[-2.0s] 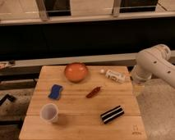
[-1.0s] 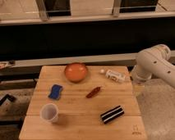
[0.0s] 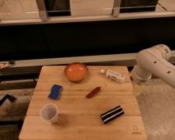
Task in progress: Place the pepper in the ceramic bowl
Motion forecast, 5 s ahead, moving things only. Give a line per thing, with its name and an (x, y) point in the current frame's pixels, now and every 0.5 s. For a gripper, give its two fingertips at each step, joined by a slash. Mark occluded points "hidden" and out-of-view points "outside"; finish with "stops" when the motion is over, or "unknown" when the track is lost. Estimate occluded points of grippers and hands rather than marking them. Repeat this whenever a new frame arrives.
robot's right gripper: (136, 101)/(130, 82) (126, 101)/(120, 82) (121, 102)/(114, 83) (116, 103)/(108, 85) (112, 104)/(103, 86) (109, 104)/(99, 87) (107, 104)/(97, 88) (106, 105)/(95, 88) (105, 104)/(94, 89) (104, 105)/(93, 89) (104, 105)/(92, 90)

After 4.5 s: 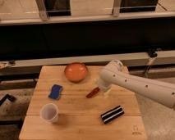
robot's right gripper: (104, 105)/(93, 89) (104, 105)/(92, 90) (103, 105)/(91, 91) (102, 105)/(90, 91) (101, 105)/(89, 92) (102, 105)/(89, 93) stops

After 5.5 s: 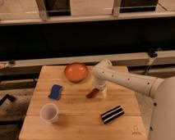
red chili pepper: (94, 92) (94, 92) (94, 92) (94, 92) (94, 93) (94, 93) (95, 92) (94, 87) (93, 82) (91, 78) (88, 74)
robot's right gripper: (104, 104)/(90, 93) (104, 104)/(90, 94) (104, 104)/(90, 94) (104, 104)/(90, 94) (103, 104)/(90, 94) (100, 102)/(91, 96) (96, 99)/(95, 98) (96, 94)/(95, 94) (95, 89)/(95, 88) (95, 84)/(94, 83) (91, 79)/(90, 79)

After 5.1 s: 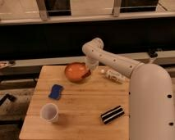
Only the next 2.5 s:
red chili pepper: (88, 74) (86, 73) (83, 73) (81, 72) stops
robot's right gripper: (90, 79)/(90, 78) (87, 79)/(86, 78) (85, 78)/(85, 77) (83, 77)/(83, 77) (83, 77)/(82, 76) (84, 79)/(79, 75)

